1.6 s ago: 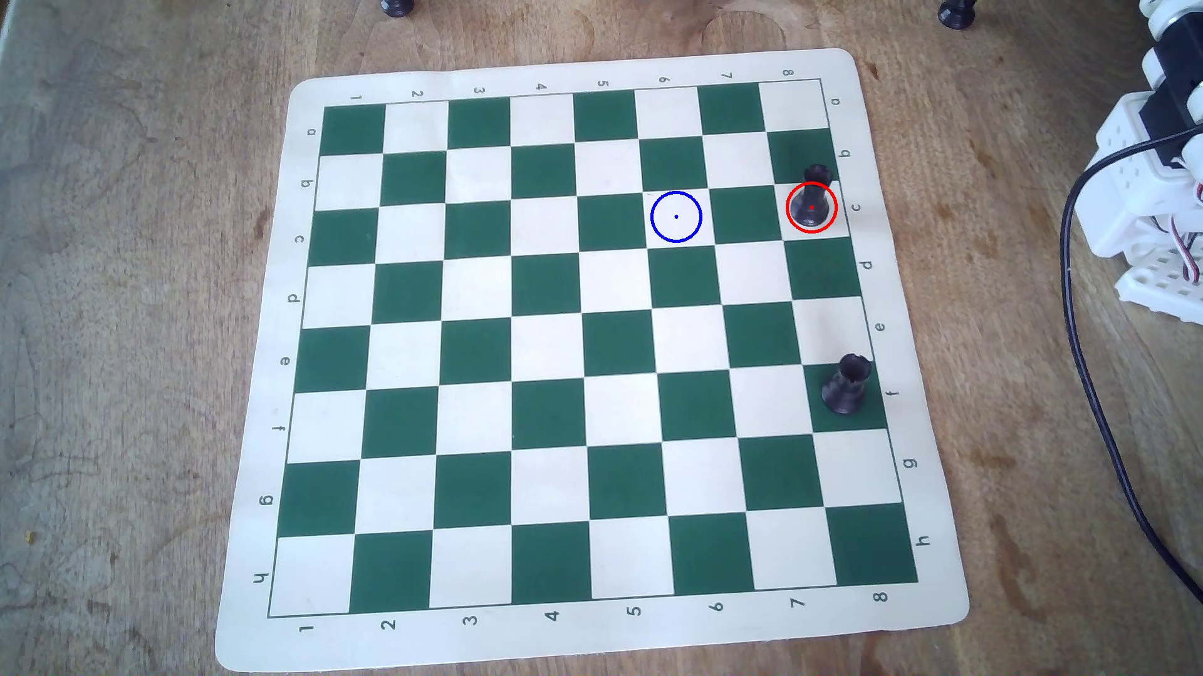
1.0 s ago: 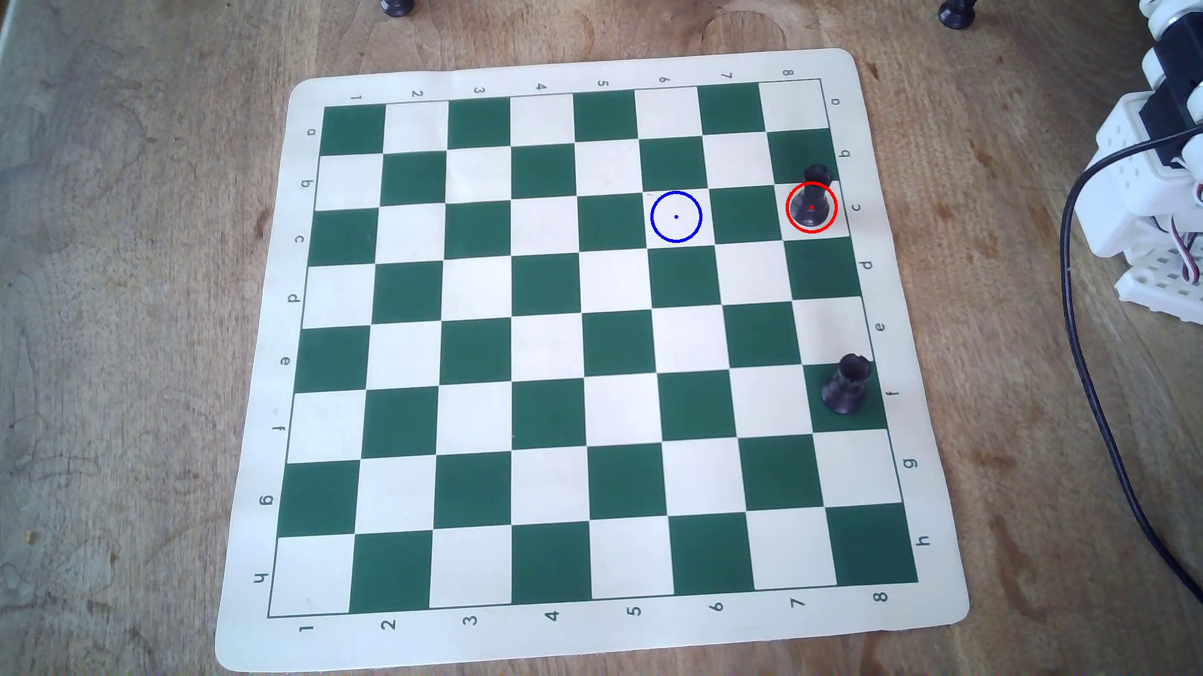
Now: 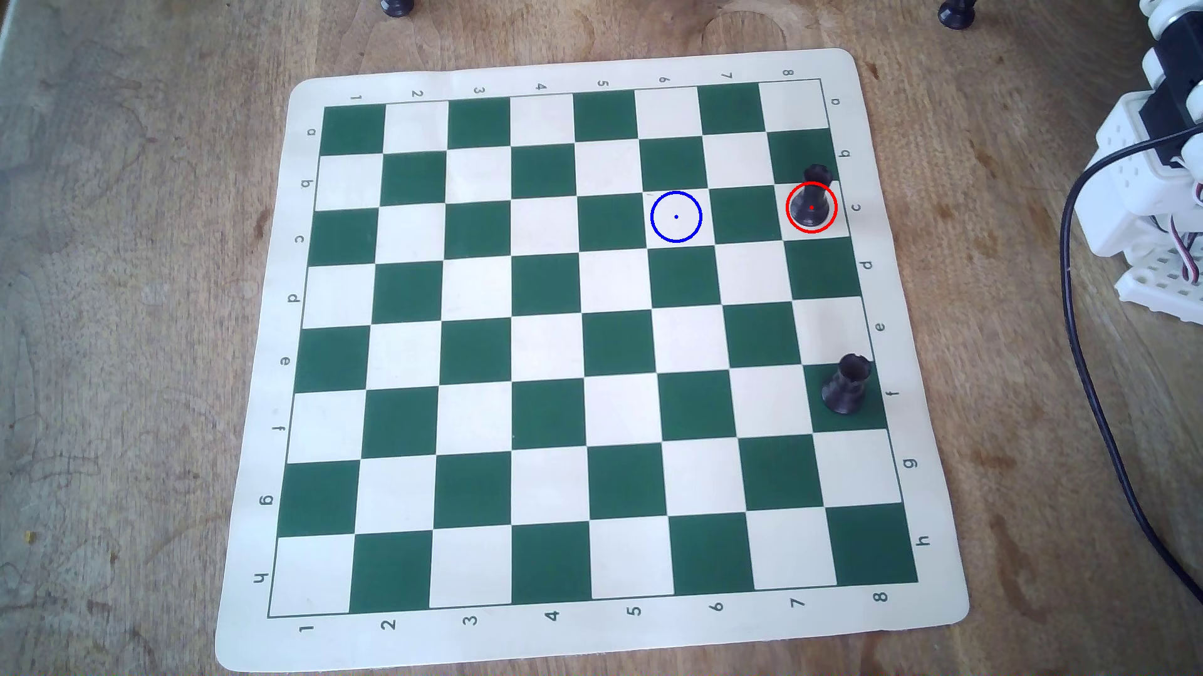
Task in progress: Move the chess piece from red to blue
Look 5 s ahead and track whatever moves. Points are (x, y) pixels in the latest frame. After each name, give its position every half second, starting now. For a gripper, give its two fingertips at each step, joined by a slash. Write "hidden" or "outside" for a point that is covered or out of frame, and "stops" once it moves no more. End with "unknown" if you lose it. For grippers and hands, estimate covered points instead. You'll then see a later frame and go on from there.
black chess rook: (812, 197) (812, 197) (812, 197) (812, 197) (812, 197) (812, 197) (812, 197) (812, 194) (815, 198) (838, 166) (745, 112)
gripper: outside outside outside outside (893, 31)/(886, 69) (840, 120)/(831, 163) (799, 160)/(789, 194) (797, 165)/(792, 180) (800, 178)/(797, 191) (832, 131)/(829, 144) (729, 92)/(726, 105)

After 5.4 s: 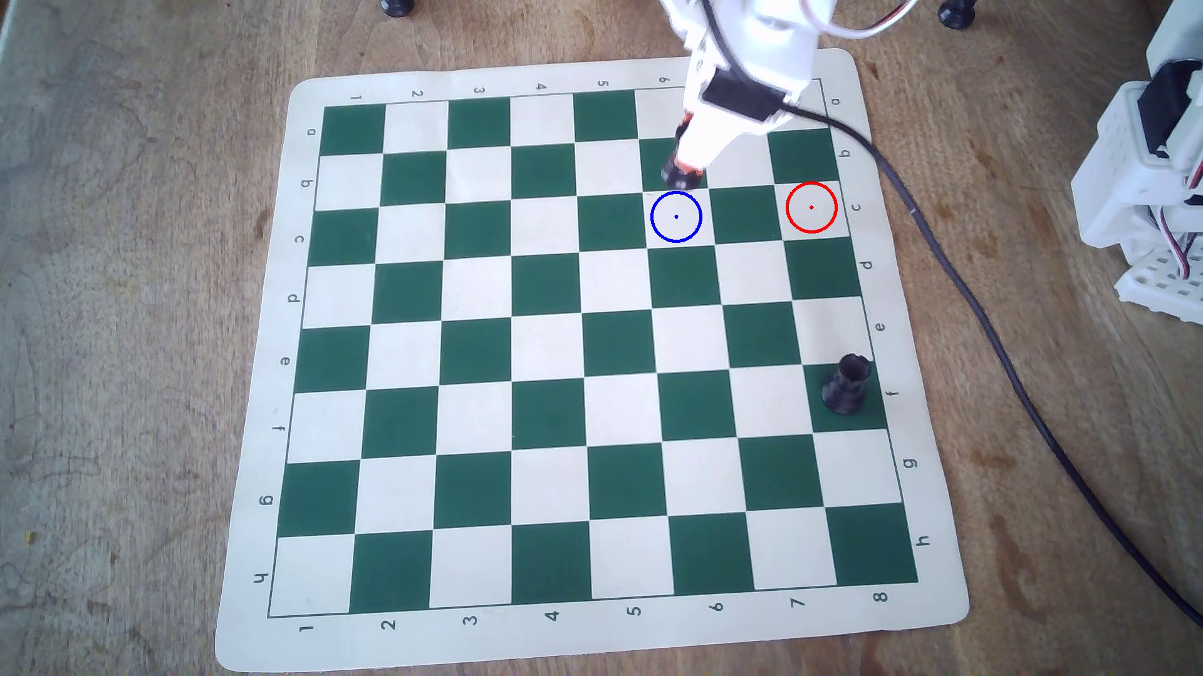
black chess rook: (686, 160) (684, 181) (683, 202) stops
gripper: (683, 144)/(679, 156) (682, 183)/(678, 196) (679, 193)/(675, 205) (689, 196)/(677, 237) (684, 78)/(667, 130) outside outside outside outside outside outside

